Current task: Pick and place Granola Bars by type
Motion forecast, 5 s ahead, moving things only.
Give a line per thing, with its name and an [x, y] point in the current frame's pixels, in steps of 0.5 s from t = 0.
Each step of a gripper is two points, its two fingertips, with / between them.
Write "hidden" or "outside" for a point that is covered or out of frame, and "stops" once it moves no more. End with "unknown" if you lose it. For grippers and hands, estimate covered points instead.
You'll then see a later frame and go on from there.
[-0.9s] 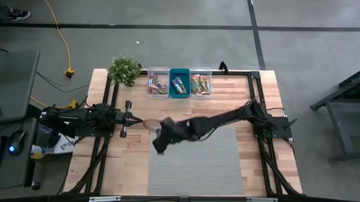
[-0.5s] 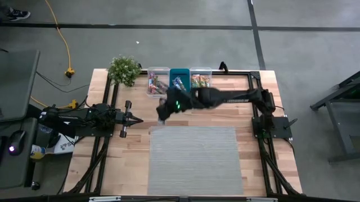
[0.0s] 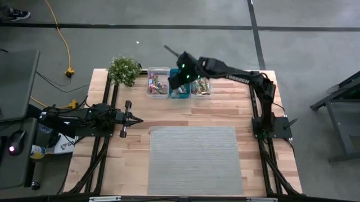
blue-wrapped granola bar: [176, 87] [178, 84] [180, 83] [181, 83] stops
right gripper: [174, 82]/[178, 84] [177, 78]/[181, 80] [178, 76]/[183, 78] [179, 75]/[184, 78] [179, 75]/[185, 78] [181, 75]/[188, 78] [183, 77]/[188, 81] [178, 82]/[181, 85] [185, 83]/[186, 85] [210, 84]/[211, 85] [227, 87]/[227, 88]

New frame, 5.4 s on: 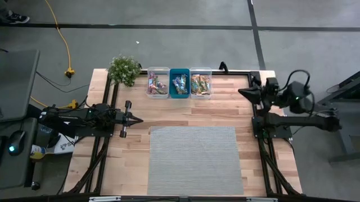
right gripper: [238, 90]/[238, 91] [237, 94]/[237, 95] [233, 99]/[233, 100] [229, 104]/[229, 105] [225, 109]/[225, 110] [222, 114]/[222, 115] [222, 120]/[222, 121] [223, 124]/[223, 125] stops

